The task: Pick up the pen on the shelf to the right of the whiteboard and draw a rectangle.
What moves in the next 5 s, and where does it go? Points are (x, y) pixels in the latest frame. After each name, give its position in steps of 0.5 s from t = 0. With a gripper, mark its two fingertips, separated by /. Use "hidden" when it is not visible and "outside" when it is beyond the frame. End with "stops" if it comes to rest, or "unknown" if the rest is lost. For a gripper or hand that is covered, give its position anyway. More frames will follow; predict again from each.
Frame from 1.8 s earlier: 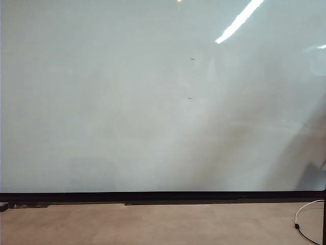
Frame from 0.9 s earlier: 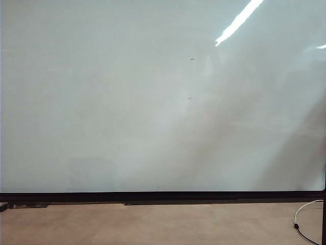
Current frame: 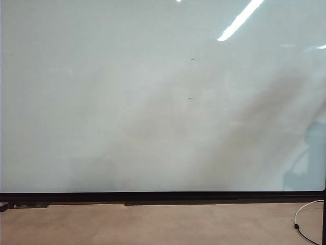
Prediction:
white marker pen with black tip: hidden hidden (323, 65) (280, 87) (232, 100) (214, 92) (205, 88) (202, 85) (203, 85) (203, 84) (201, 82)
robot's right gripper: outside outside outside (289, 71)/(292, 70) (234, 95)/(237, 93) (215, 82)/(217, 82) (205, 87)/(207, 86) (204, 81)/(207, 80) (205, 80)/(207, 79) (205, 80)/(208, 79) (205, 77)/(207, 76)

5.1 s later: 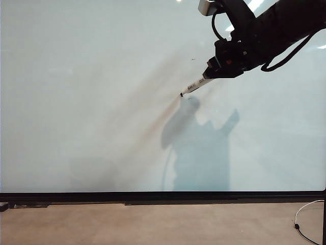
white marker pen with black tip: (201, 82) (202, 74) (203, 67) (204, 54) (203, 46) (204, 40) (206, 41) (203, 43) (207, 45) (209, 46) (209, 47)
robot's right gripper: (204, 76)/(207, 75) (204, 71)/(207, 70) (206, 62)/(208, 61) (207, 47)/(209, 46) (206, 41)/(209, 40) (207, 34)/(210, 33) (208, 35)/(211, 34) (205, 37)/(208, 37) (212, 41)/(215, 42) stops

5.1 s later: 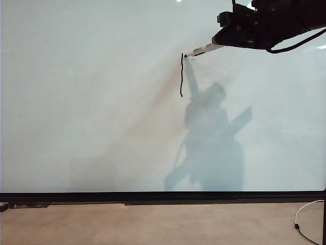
white marker pen with black tip: (209, 47) (216, 46) (225, 43) (231, 43) (236, 44) (243, 45) (252, 46) (238, 46) (216, 61) (207, 85) (204, 87)
robot's right gripper: (215, 42)/(218, 43) (223, 41)/(225, 41) (233, 38)/(236, 38) (240, 38)/(242, 38) (245, 39)/(247, 39) (252, 39)/(255, 40) (261, 40)/(263, 41) (245, 37)/(248, 38) (221, 54)/(224, 54) (210, 81)/(213, 82) (207, 84)/(209, 85)

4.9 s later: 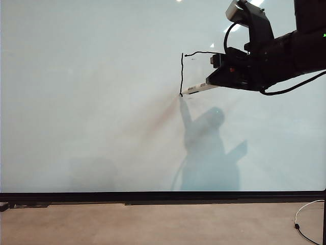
white marker pen with black tip: (204, 87) (209, 86) (214, 85) (219, 85) (229, 86) (239, 88) (245, 87) (250, 86) (255, 93) (253, 89) (249, 82)
robot's right gripper: (207, 83)/(210, 83) (208, 85)/(210, 85) (215, 83)/(217, 84) (225, 81)/(227, 81) (234, 83)/(237, 83) (246, 83)/(249, 83) (253, 82)/(256, 83) (255, 81)/(258, 82) (259, 87)/(262, 87) (256, 84)/(258, 83) (252, 76)/(255, 75)

